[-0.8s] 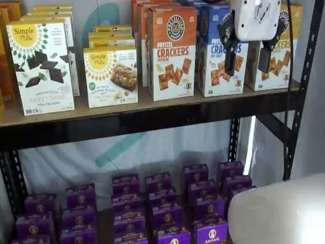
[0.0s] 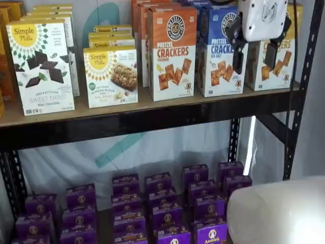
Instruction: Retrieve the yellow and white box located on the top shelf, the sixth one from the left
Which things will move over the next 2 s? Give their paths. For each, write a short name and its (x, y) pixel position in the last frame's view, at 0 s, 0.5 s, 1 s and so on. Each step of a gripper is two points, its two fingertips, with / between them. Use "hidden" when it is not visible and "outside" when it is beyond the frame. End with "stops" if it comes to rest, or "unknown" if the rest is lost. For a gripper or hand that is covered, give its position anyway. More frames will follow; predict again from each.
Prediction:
white gripper with black fingers: (237, 73)/(270, 69) (246, 68)/(278, 65) (256, 63)/(286, 59) (265, 57)/(293, 54) (269, 53)/(297, 51)

